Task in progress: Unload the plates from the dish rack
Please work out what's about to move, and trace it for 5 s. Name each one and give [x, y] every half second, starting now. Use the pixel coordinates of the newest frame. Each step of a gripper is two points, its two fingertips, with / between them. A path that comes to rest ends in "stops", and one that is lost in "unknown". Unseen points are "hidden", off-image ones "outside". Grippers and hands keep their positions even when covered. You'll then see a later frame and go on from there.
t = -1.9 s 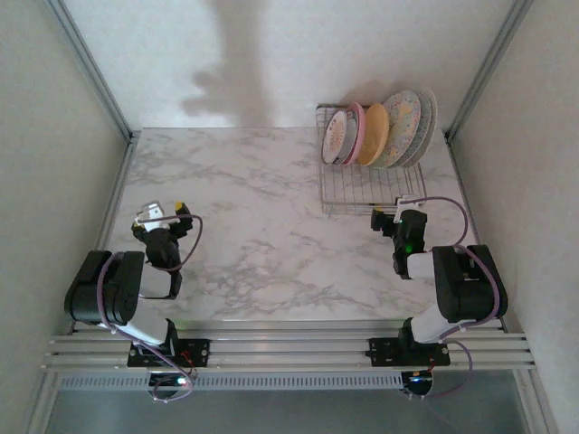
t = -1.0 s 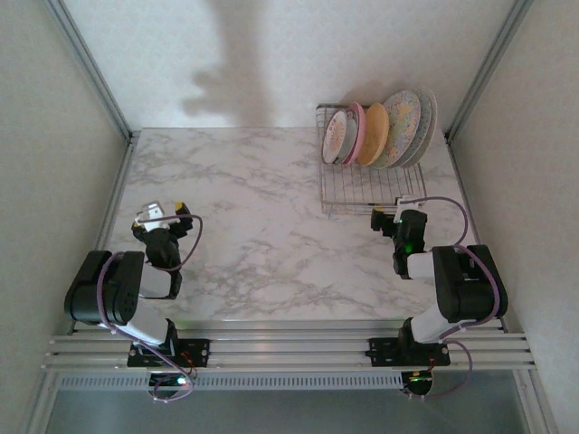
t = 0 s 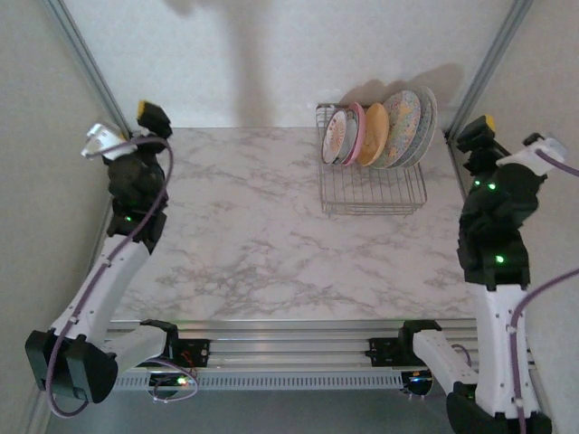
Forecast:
white plaid plate: [417, 128] [417, 128] [417, 128] [417, 128] [417, 128] [418, 126] [418, 125] [418, 125] [420, 126] [423, 126] [430, 127]
robot's left gripper: [117, 130]/[143, 104] [206, 141]/[229, 120] [221, 158]/[247, 143] [217, 164]/[243, 150] [212, 163]/[237, 148] [215, 162]/[240, 147] [215, 159]/[240, 145] [222, 153]/[244, 143] stops
robot's right gripper: [487, 120]/[523, 151] [431, 153]/[464, 170] [425, 163]/[445, 170] [415, 170]/[429, 173] [417, 158]/[425, 159] [418, 150]/[423, 151] [421, 145]/[424, 145] [422, 145]/[423, 145] [427, 144]/[428, 144] [434, 139]/[435, 140] [442, 137]/[443, 138]

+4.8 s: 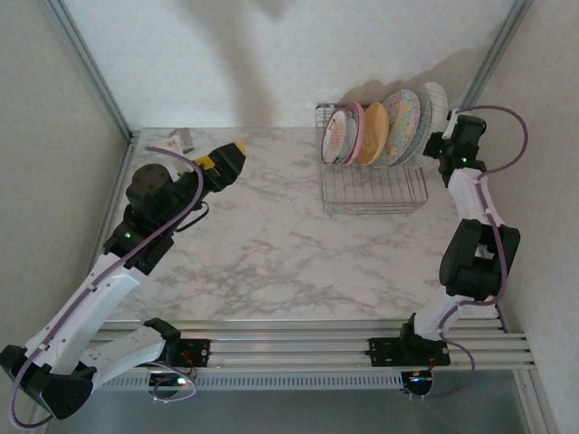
white plaid plate: [426, 126] [434, 128] [441, 131] [449, 126] [429, 113] [384, 110] [362, 113] [351, 117] [336, 122] [295, 136] [268, 156]
robot's left gripper: [220, 153]/[241, 144] [223, 152]/[243, 144] [229, 151]/[249, 144] [247, 153]/[266, 145] [292, 158]/[308, 146] [312, 155]/[320, 139] [320, 149]/[323, 136] [323, 135]/[323, 134] [314, 137]/[314, 136] [266, 153]/[266, 151] [250, 172]/[250, 171]
robot's right gripper: [437, 139]/[438, 139] [445, 138]/[446, 139] [452, 141]/[454, 141] [469, 147]/[471, 148] [452, 139]/[454, 140] [411, 138]/[412, 139] [395, 140]/[395, 141] [386, 141]/[387, 142] [384, 136]/[398, 148] [344, 183]/[378, 172] [323, 183]/[359, 173]

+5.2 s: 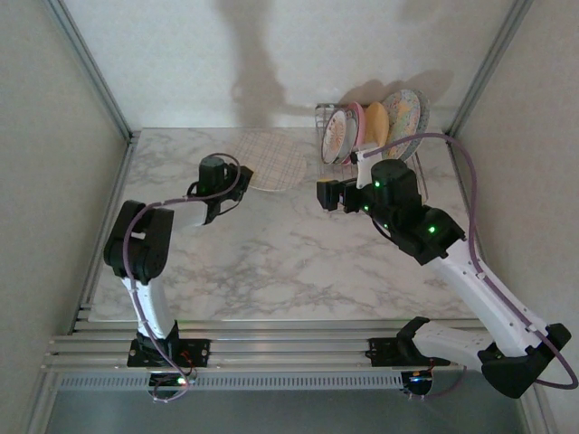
white plaid plate: [269, 161] [274, 156] [278, 155] [279, 153] [279, 155] stops
robot's left gripper: [251, 174]/[252, 173] [257, 168]/[257, 166] [261, 167]/[261, 166] [263, 163]/[264, 160] [261, 172]/[265, 164] [252, 179]/[258, 167] [239, 188]/[247, 172] [249, 159]/[258, 144] [259, 164]/[269, 155] stops
robot's right gripper: [322, 182]/[358, 173] [323, 180]/[360, 173] [323, 177]/[360, 171] [323, 176]/[360, 171] [325, 174]/[361, 169] [335, 171]/[374, 168] [410, 136]/[449, 148] [438, 131]/[462, 148] [426, 132]/[441, 140] [422, 136]/[434, 142] [417, 134]/[426, 137]

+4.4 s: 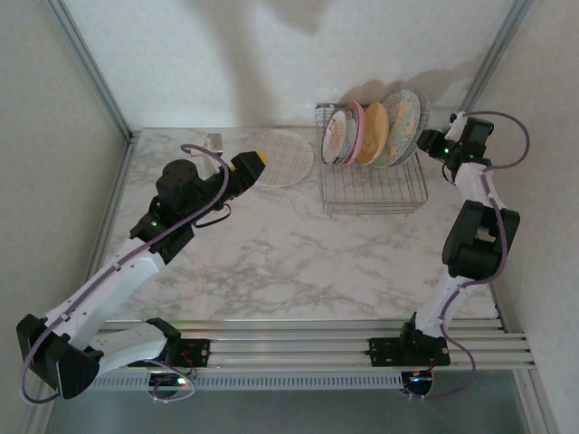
blue speckled plate: [408, 128] [408, 128] [408, 128] [409, 127] [415, 119] [423, 115] [442, 112] [455, 121] [428, 132] [392, 134] [377, 137]
robot's left gripper: [257, 165]/[266, 157] [260, 167]/[269, 158] [260, 165]/[269, 156] [260, 165]/[270, 156] [260, 163]/[269, 155] [260, 160]/[269, 152] [266, 154]/[274, 145] [293, 153]/[301, 144] [329, 166]/[338, 156] [339, 168]/[347, 157] [343, 163]/[346, 159]
robot's right gripper: [422, 137]/[433, 143] [418, 134]/[428, 138] [417, 133]/[422, 135] [417, 134]/[419, 134] [423, 129]/[425, 129] [439, 120]/[441, 121] [458, 119]/[460, 119] [470, 135]/[472, 136] [453, 149]/[455, 150] [418, 153]/[418, 154] [407, 155]/[407, 157]

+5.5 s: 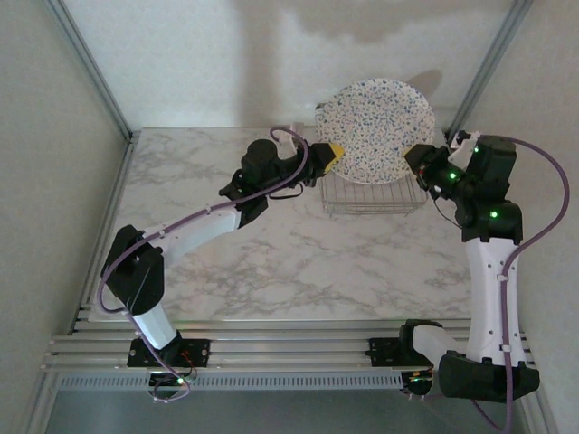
blue speckled plate: [375, 131] [302, 130] [254, 163] [262, 165] [266, 162] [271, 160] [275, 158] stops
robot's left gripper: [341, 153]/[342, 153] [278, 151]/[278, 150] [236, 180]/[236, 180] [245, 181]/[245, 180] [251, 175]/[251, 174] [256, 168]/[257, 168] [256, 172]/[262, 160] [255, 177]/[264, 162] [255, 180]/[267, 165] [243, 184]/[257, 163] [270, 157]/[283, 140]
robot's right gripper: [405, 153]/[407, 159] [371, 155]/[392, 167] [309, 189]/[347, 178] [295, 187]/[334, 174] [295, 186]/[333, 174] [294, 187]/[332, 175] [294, 186]/[332, 175] [310, 184]/[348, 178] [322, 183]/[360, 181] [419, 150]/[452, 166] [414, 143]/[436, 156]

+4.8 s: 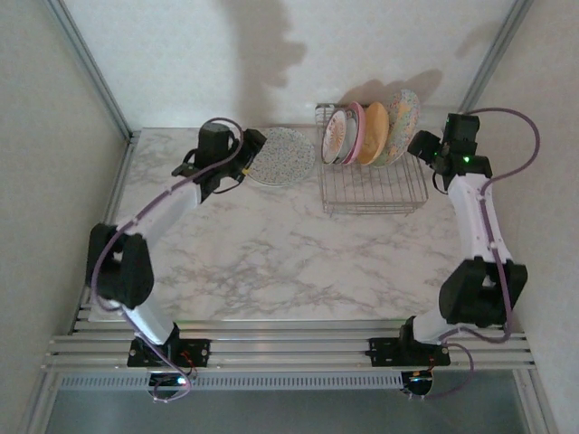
multicoloured patterned plate: [396, 129] [396, 129] [396, 129] [393, 127] [400, 114] [403, 108] [393, 117] [382, 126] [340, 133] [281, 153] [271, 159]
robot's left gripper: [251, 163]/[264, 142] [284, 160]/[297, 149] [277, 165]/[293, 157] [273, 169]/[291, 162] [276, 168]/[294, 160] [292, 158]/[309, 150] [331, 158]/[345, 146] [345, 157]/[351, 150] [327, 143]/[327, 142] [254, 169]/[254, 168] [251, 180]/[251, 179]
robot's right gripper: [420, 144]/[445, 160] [409, 140]/[429, 151] [404, 136]/[415, 141] [397, 137]/[399, 137] [404, 128]/[407, 129] [437, 116]/[440, 116] [418, 134]/[420, 135] [386, 150]/[387, 152] [365, 149]/[380, 167] [322, 191]/[356, 182] [315, 191]/[350, 179]

